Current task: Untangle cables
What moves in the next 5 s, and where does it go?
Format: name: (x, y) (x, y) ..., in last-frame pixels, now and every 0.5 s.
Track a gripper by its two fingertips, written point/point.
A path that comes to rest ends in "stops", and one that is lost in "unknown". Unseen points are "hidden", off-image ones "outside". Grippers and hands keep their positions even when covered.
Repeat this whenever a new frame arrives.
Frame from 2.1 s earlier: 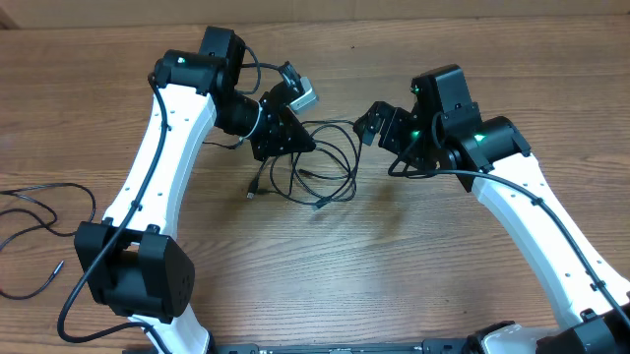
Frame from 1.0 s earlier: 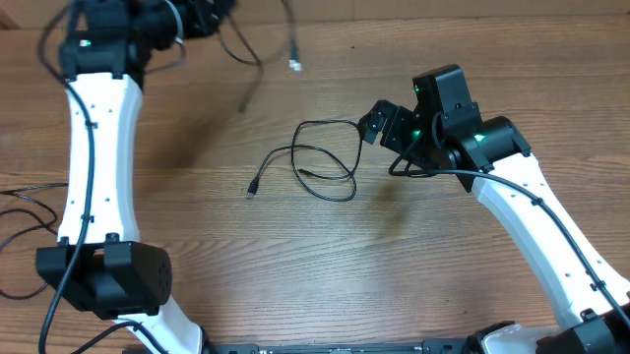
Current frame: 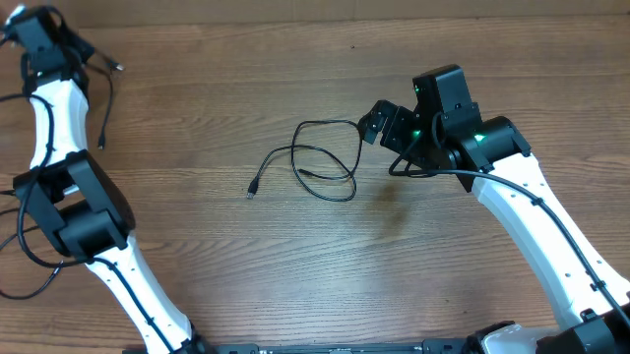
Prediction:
black cable with silver USB plug: (85, 85) (81, 94) (77, 103) stops
robot's left gripper: (59, 51)/(59, 51) (42, 122)/(45, 118) (5, 108)/(33, 71) (28, 42)/(52, 2) (1, 59)/(42, 8) outside/(65, 7) outside/(81, 60) outside/(41, 65) (59, 55)/(125, 14) (51, 37)/outside (124, 52)/(174, 20)

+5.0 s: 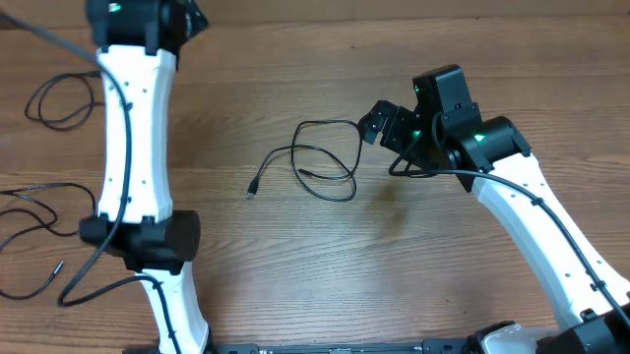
black looped USB cable: (312, 161) (312, 161) (312, 161) (320, 164) (327, 168) (330, 169) (333, 169) (339, 188) (279, 147) (229, 112) (179, 78)
robot's left gripper: (124, 52)/(174, 20) (181, 98)/(221, 72) (264, 102)/(308, 109) (277, 137)/(314, 154) (304, 159)/(332, 188) (306, 161)/(333, 189) (313, 161)/(336, 183) (313, 168)/(314, 168) (240, 146)/(240, 146) (164, 89)/(164, 89) (153, 83)/(157, 81)

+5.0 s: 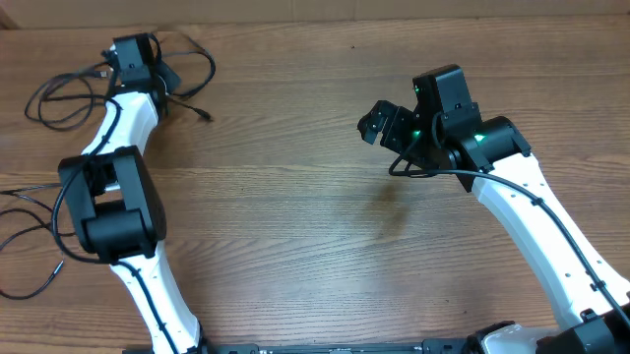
robot's left gripper: (153, 83)/(157, 81) (124, 115)/(156, 87) (83, 82)/(124, 44) (81, 117)/(132, 85) (147, 196)/(197, 184) (164, 235)/(213, 222) (170, 243)/(217, 230) (184, 253)/(236, 256) (178, 269)/(231, 272) (178, 233)/(231, 237) (185, 206)/(238, 214)

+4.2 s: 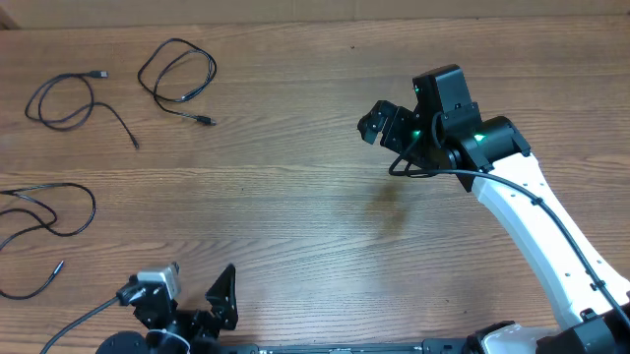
robot's left gripper: (179, 265)/(231, 266) (181, 217)/(234, 223) (186, 201)/(240, 211) (188, 204)/(241, 214) (182, 205)/(234, 211) (176, 206)/(229, 209) stops
robot's right gripper: (364, 126)/(406, 147) (364, 126)/(406, 147) (364, 126)/(406, 147) (364, 126)/(406, 147) (364, 126)/(406, 147) (364, 126)/(406, 147) (364, 126)/(406, 147) (364, 126)/(406, 147) (364, 126)/(406, 147) (364, 128)/(406, 148) (391, 170)/(432, 188)

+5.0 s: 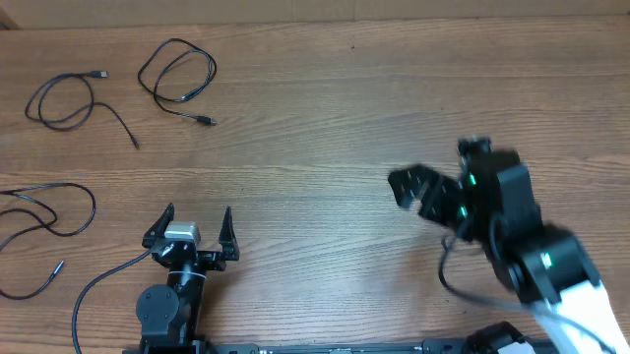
robot's right gripper: (393, 177)/(434, 194) (456, 199)/(490, 213) (458, 191)/(502, 188) (461, 195)/(506, 197) (454, 198)/(507, 194) stops

